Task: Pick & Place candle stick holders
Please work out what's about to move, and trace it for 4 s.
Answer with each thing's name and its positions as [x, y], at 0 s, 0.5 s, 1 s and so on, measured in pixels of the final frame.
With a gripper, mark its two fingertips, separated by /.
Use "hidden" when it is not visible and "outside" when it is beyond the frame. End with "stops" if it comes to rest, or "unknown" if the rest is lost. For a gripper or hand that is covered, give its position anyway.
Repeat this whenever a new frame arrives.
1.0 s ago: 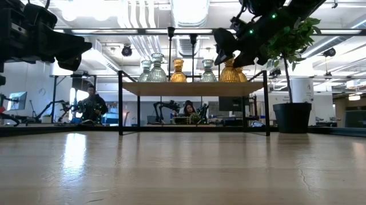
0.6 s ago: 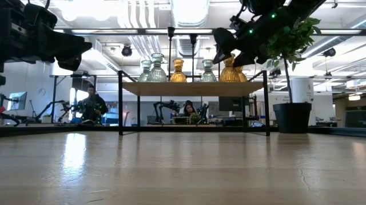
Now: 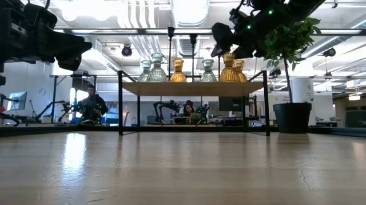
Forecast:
robot's right gripper: [212, 55]/[226, 59] [223, 23]/[234, 28] [258, 3]/[257, 8] [288, 11]/[288, 11] [292, 31]/[292, 31] [291, 49]/[291, 49] [290, 53]/[290, 53] stops

